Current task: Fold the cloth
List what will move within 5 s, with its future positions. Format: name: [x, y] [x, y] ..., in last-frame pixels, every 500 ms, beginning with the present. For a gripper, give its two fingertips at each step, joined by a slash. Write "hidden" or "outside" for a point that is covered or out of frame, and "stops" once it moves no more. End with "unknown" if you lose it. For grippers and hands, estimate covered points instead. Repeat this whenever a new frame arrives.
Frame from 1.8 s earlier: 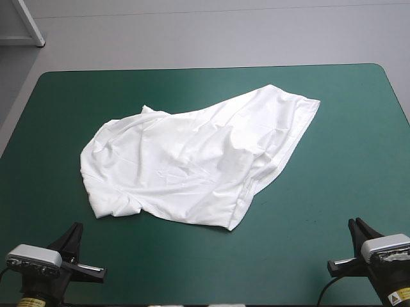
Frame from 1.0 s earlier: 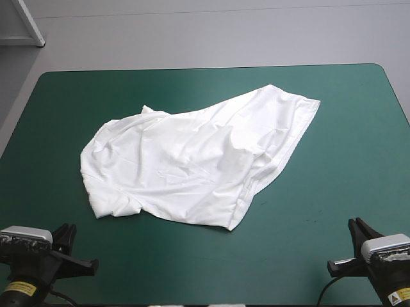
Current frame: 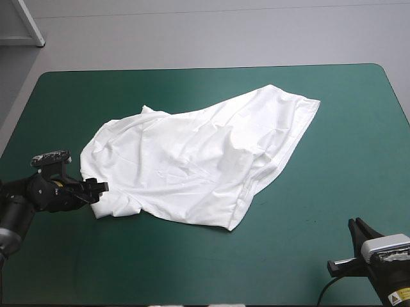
white T-shirt: [195, 157] [195, 157] [195, 157] [195, 157] [195, 157] [195, 157] [195, 157] [195, 157] [195, 157] [197, 155] [208, 146]
left gripper: [90, 181]/[95, 200] [94, 193]/[98, 200] [95, 195]/[98, 199] [95, 195]/[98, 198] [95, 195]/[98, 198] [95, 195]/[98, 198] [95, 195]/[98, 198] [95, 195]/[98, 198] [95, 195]/[98, 198] [92, 186]/[95, 190] [66, 119]/[68, 124]
right gripper: [351, 219]/[358, 218] [351, 219]/[358, 218] [351, 216]/[358, 215] [341, 167]/[345, 152] [337, 125]/[339, 104] [328, 108]/[329, 89] [315, 110]/[315, 92] [306, 113]/[304, 97] [303, 113]/[302, 102] [306, 104]/[306, 100] [328, 50]/[329, 44]

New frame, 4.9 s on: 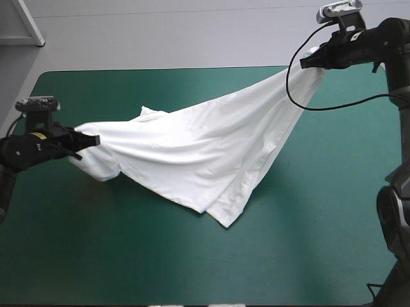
white T-shirt: [208, 142] [207, 160] [207, 178] [197, 163] [203, 140] [206, 144] stops
left gripper: [73, 130]/[76, 134] [43, 86]/[44, 92] [12, 42]/[13, 50] [58, 41]/[62, 47] [122, 67]/[124, 71] [134, 82]/[134, 91] [134, 81]/[127, 103] [121, 114]/[120, 134] [125, 131]/[125, 144] [128, 147]/[130, 154] [130, 157]/[133, 161]
right gripper: [320, 52]/[321, 47] [354, 41]/[356, 33] [387, 29]/[392, 20] [347, 52]/[352, 44] [315, 78]/[317, 73] [321, 79]/[321, 71] [340, 74]/[336, 55] [346, 76]/[337, 53] [346, 83]/[336, 61] [347, 90]/[336, 68] [341, 100]/[336, 78]

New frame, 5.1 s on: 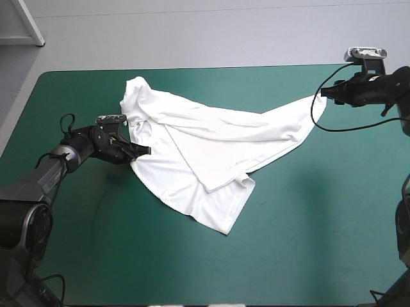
white T-shirt: [205, 145] [205, 145] [205, 145] [205, 145] [193, 114] [157, 93] [164, 132] [172, 158] [184, 150] [193, 151] [197, 152]
left gripper: [130, 157]/[133, 161] [130, 157]/[133, 161] [130, 157]/[133, 161] [129, 157]/[131, 160] [76, 107]/[78, 112] [1, 23]/[1, 32] [25, 30]/[28, 39] [70, 57]/[74, 63] [142, 103]/[144, 107] [158, 108]/[156, 119] [157, 104]/[146, 120]
right gripper: [337, 104]/[337, 82] [326, 111]/[327, 93] [321, 110]/[321, 99] [319, 104]/[319, 99] [330, 32]/[332, 26] outside outside [355, 71]/[359, 62] [339, 109]/[341, 104] [351, 119]/[352, 114] [360, 114]/[364, 98]

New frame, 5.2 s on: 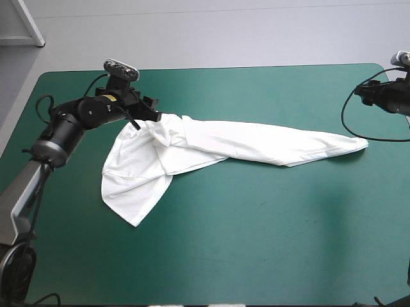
white T-shirt: [197, 153] [197, 153] [197, 153] [197, 153] [197, 153] [197, 153] [197, 153] [197, 153] [198, 153] [197, 152] [184, 136]
left gripper: [154, 100]/[140, 117] [128, 167]/[125, 187] [115, 190]/[120, 209] [114, 189]/[119, 204] [115, 185]/[118, 195] [115, 182]/[117, 186] [115, 182]/[117, 186] [115, 182]/[117, 187] [115, 182]/[117, 187] [113, 181]/[115, 185] [61, 143]/[62, 150]
right gripper: [365, 104]/[370, 81] [366, 104]/[358, 77] [353, 104]/[339, 77] [356, 108]/[347, 81] [364, 113]/[362, 87] [372, 118]/[375, 93] [364, 129]/[366, 111] [356, 141]/[357, 129] [348, 144]/[349, 137] [341, 136]/[342, 131] outside

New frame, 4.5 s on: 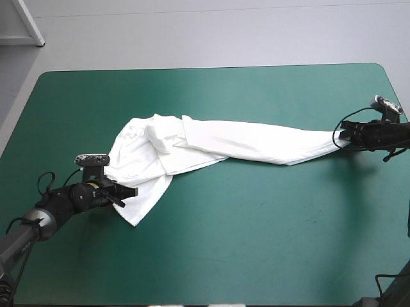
white T-shirt: [198, 152] [184, 137] [170, 121] [189, 181] [217, 196] [229, 177] [229, 173] stops
left gripper: [115, 182]/[117, 187] [63, 145]/[64, 151] [10, 107]/[10, 115] outside [67, 90]/[69, 97] [108, 122]/[110, 126] [116, 118]/[117, 121] [117, 105]/[109, 122] [98, 127]/[93, 146] [104, 152]/[101, 172] [110, 151]/[108, 170]
right gripper: [341, 136]/[342, 131] outside outside outside [361, 46]/[365, 38] [341, 79]/[343, 74] [330, 87]/[330, 82] [329, 70]/[329, 50] [328, 64]/[313, 46] [298, 136]/[288, 110] [294, 178]/[288, 155]

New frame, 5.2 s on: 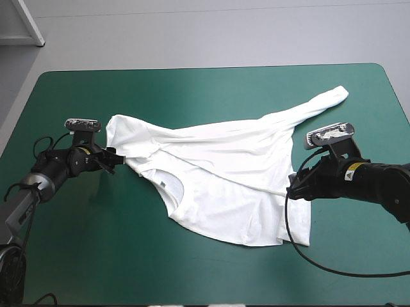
white T-shirt: [229, 173] [229, 172] [229, 172] [229, 172] [229, 172] [226, 167] [225, 142] [242, 130] [236, 168] [230, 206] [223, 189]
left gripper: [113, 149]/[111, 167] [110, 145]/[110, 155] [108, 142]/[110, 146] [108, 144]/[110, 148] [107, 145]/[109, 149] [103, 141]/[105, 145] [79, 94]/[82, 98] [40, 32]/[44, 39] outside outside outside
right gripper: [293, 197]/[290, 176] [304, 201]/[299, 180] [311, 212]/[306, 190] [306, 244]/[301, 223] [297, 234]/[296, 228] [301, 196]/[301, 191] [331, 101]/[335, 94] [386, 24]/[395, 15] outside outside outside

